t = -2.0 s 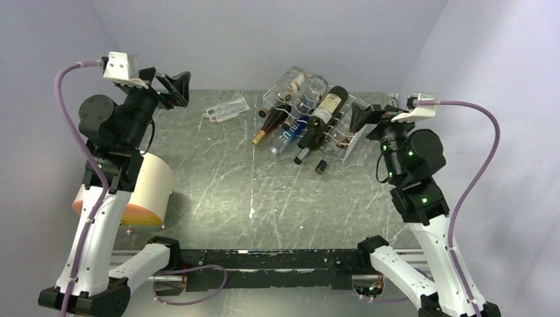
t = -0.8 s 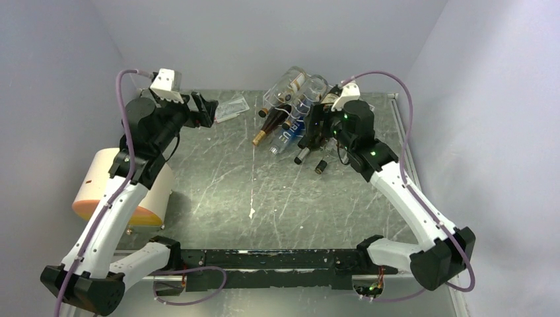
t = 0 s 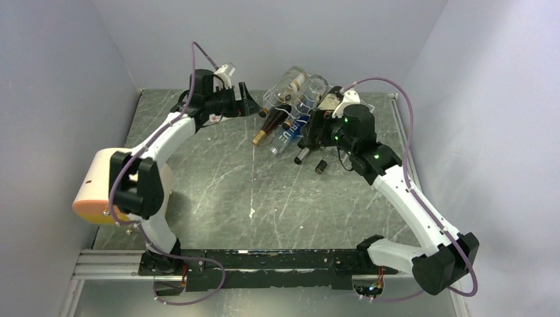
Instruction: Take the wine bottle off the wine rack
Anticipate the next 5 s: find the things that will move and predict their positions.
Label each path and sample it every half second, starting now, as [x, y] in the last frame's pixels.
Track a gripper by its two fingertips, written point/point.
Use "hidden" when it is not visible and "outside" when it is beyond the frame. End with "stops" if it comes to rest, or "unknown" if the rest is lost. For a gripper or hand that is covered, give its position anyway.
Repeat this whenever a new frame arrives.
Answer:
clear glass bottle with cream label: [283, 89] [283, 89] [283, 89] [283, 89] [283, 89] [283, 89] [282, 87] [279, 87] [268, 106] [247, 170] [233, 173]
robot's left gripper: [247, 112]/[263, 111] [263, 113]/[276, 110] [273, 117]/[280, 114] [276, 117]/[281, 114] [277, 115]/[279, 112] [275, 113]/[277, 108] [274, 109]/[275, 104] [270, 103]/[271, 97] [247, 108]/[247, 103] [232, 143]/[236, 140] [216, 155]/[223, 153]
robot's right gripper: [302, 129]/[327, 128] [306, 135]/[332, 132] [306, 137]/[332, 134] [307, 137]/[332, 134] [306, 139]/[331, 135] [305, 139]/[330, 135] [304, 139]/[329, 135] [303, 139]/[327, 135] [287, 129]/[311, 121] [242, 153]/[262, 141] [236, 164]/[254, 152]

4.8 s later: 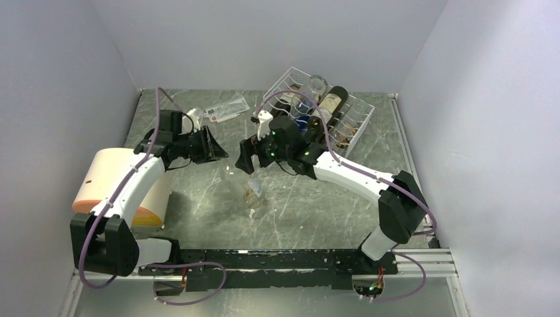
clear glass bottle with cream label: [242, 181] [214, 157] [190, 136] [184, 139] stops
robot's left gripper: [221, 158]/[228, 155] [197, 139]/[206, 138] [178, 117]/[187, 116] [173, 119]/[182, 118] [159, 107]/[187, 104] [182, 96]/[210, 102] [210, 103]/[232, 112] [244, 117]/[259, 121] [280, 117]/[291, 117] [296, 127]/[304, 126] [299, 127]/[303, 126]
robot's right gripper: [236, 165]/[254, 152] [243, 162]/[262, 149] [255, 164]/[276, 151] [260, 165]/[282, 153] [262, 161]/[284, 149] [296, 142]/[323, 139] [288, 125]/[312, 127] [298, 121]/[324, 122] [317, 132]/[344, 131] [320, 137]/[348, 135] [321, 136]/[348, 135]

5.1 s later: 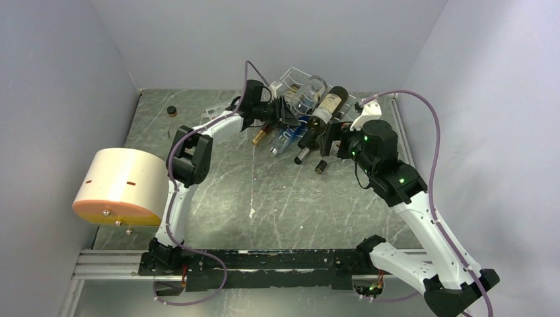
clear glass bottle with dark emblem: [305, 99] [300, 101] [297, 102] [292, 102] [283, 101] [270, 107] [255, 151] [241, 180] [228, 188] [225, 191] [229, 194]
robot's left gripper: [298, 127]/[301, 125] [292, 125]/[294, 121] [289, 125]/[291, 121] [283, 125]/[285, 119] [272, 116]/[273, 111] [258, 130]/[259, 124] [241, 168]/[244, 163] [221, 200]/[228, 196] [207, 187]/[215, 185] [211, 187]/[220, 187] [217, 190]/[226, 191]
robot's right gripper: [320, 137]/[348, 135] [316, 136]/[343, 134] [311, 135]/[338, 133] [296, 132]/[321, 131] [286, 124]/[310, 123] [273, 107]/[295, 107] [255, 143]/[276, 141] [238, 169]/[257, 158] [220, 183]/[230, 160] [222, 196]/[229, 172] [226, 197]/[236, 174]

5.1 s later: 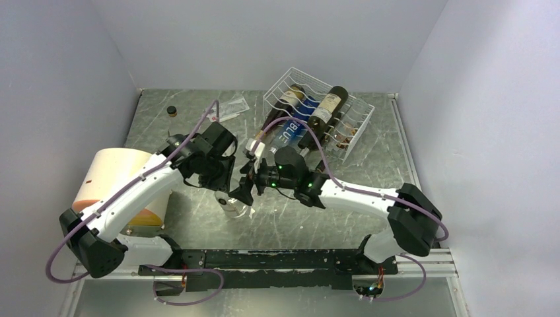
clear glass bottle with dark emblem: [230, 195] [233, 197] [234, 197] [233, 194] [230, 179] [227, 163] [220, 146] [213, 134] stops
robot's left gripper: [220, 190]/[229, 191] [221, 181]/[244, 185] [198, 121]/[228, 124] [170, 94]/[203, 94] [142, 101]/[176, 98] [122, 104]/[156, 97] [120, 105]/[154, 97] [121, 104]/[155, 97] [124, 103]/[157, 96] [126, 102]/[160, 96] [138, 100]/[170, 95]
robot's right gripper: [229, 194]/[239, 171] [240, 196]/[253, 176] [234, 190]/[248, 170] [221, 186]/[234, 170] [217, 171]/[223, 165] [217, 144]/[224, 139] [207, 123]/[215, 118] [200, 112]/[208, 108] [191, 111]/[213, 99] [218, 105]/[244, 91] [299, 140]/[324, 137]

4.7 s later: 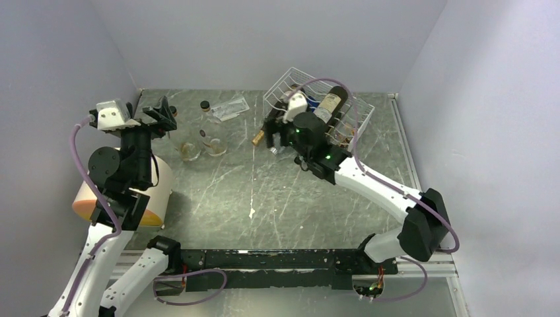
robot's left gripper: [131, 101]/[164, 95] [154, 98]/[186, 96] [215, 104]/[237, 113] [276, 129]/[296, 142] [301, 135]/[319, 143] [307, 144]/[320, 149] [312, 146]/[320, 148] [313, 144]/[319, 144] [311, 145]/[315, 144] [308, 140]/[311, 137] [304, 126]/[306, 122]
robot's right gripper: [265, 129]/[290, 120] [307, 124]/[334, 124] [323, 136]/[349, 137] [340, 133]/[366, 137] [352, 135]/[379, 139] [350, 138]/[377, 141] [349, 138]/[376, 141] [349, 136]/[376, 139] [348, 136]/[375, 139] [343, 136]/[370, 138] [335, 136]/[362, 137]

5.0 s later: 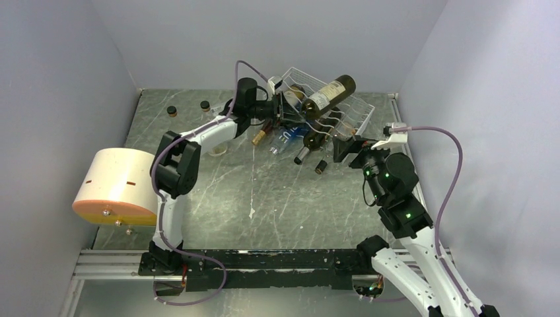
dark green wine bottle with white label: [325, 100] [314, 103] [300, 133] [275, 167] [251, 191] [243, 193] [239, 192] [236, 186] [235, 183] [234, 182] [224, 177]
robot's left gripper: [304, 126]/[306, 122] [292, 127]/[294, 124] [273, 156]/[276, 154] [248, 186]/[253, 185] [227, 201]/[233, 201] [218, 201]/[225, 201] [214, 200]/[221, 200] [199, 171]/[223, 174] [204, 154]/[223, 160] [217, 148]/[230, 151] [213, 145]/[221, 147]
robot's right gripper: [335, 136]/[361, 137] [315, 126]/[340, 127] [296, 146]/[316, 143] [268, 182]/[284, 173] [238, 203]/[250, 181] [233, 204]/[236, 176] [227, 200]/[228, 178] [222, 196]/[228, 174] [220, 185]/[233, 168] [220, 185]/[232, 168] [221, 184]/[237, 163]

